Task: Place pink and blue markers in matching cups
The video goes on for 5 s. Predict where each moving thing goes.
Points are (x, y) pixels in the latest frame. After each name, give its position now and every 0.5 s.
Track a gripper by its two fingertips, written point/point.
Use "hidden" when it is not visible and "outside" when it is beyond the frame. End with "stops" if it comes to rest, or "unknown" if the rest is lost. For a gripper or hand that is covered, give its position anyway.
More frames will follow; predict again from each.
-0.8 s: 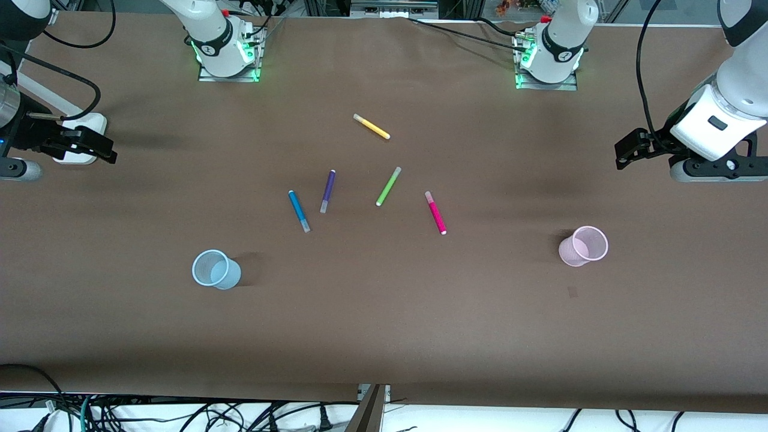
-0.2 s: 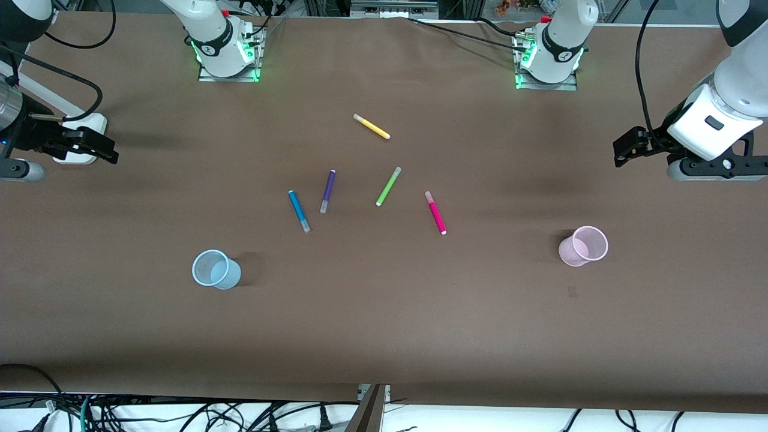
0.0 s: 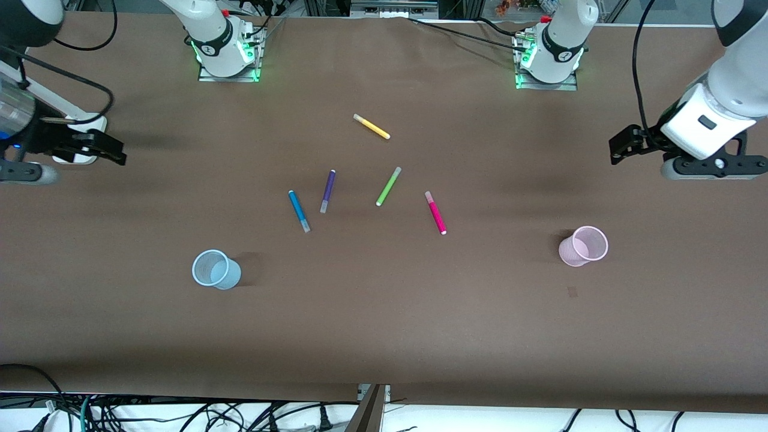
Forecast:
blue marker: (299, 211) (299, 211) (299, 211) (299, 211) hidden hidden hidden hidden (216, 272) stops
left gripper: (125, 163)/(122, 148) (210, 177)/(210, 165) (275, 203)/(275, 193) (291, 215)/(304, 209) (296, 217)/(314, 214) (300, 221)/(315, 218) (285, 236)/(296, 230) (260, 254)/(268, 246) (234, 273)/(239, 263) (221, 279)/(224, 268) (216, 280)/(220, 263)
right gripper: (612, 162)/(611, 144) (534, 181)/(532, 168) (452, 211)/(453, 201) (435, 213)/(446, 208) (430, 214)/(442, 211) (437, 216)/(447, 214) (471, 224)/(481, 221) (517, 234)/(527, 231) (563, 243)/(573, 241) (582, 248)/(592, 245) (581, 248)/(594, 244)

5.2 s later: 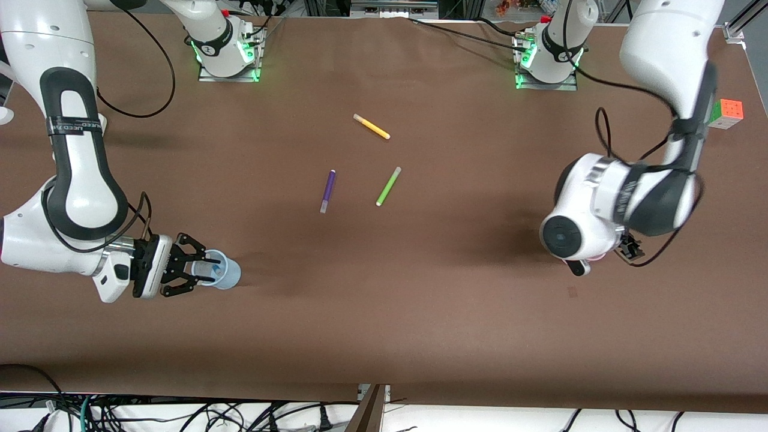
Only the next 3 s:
left gripper: (214, 281)/(218, 260) (192, 284)/(213, 251) (206, 248)/(213, 236) (181, 208)/(180, 193) (153, 161)/(151, 143) (143, 153)/(140, 136) (134, 148)/(131, 131)
right gripper: (580, 248)/(595, 242) (591, 238)/(591, 222) (632, 213)/(628, 196) (646, 216)/(646, 196) (648, 209)/(650, 188) (643, 192)/(644, 172) (640, 179)/(640, 160)

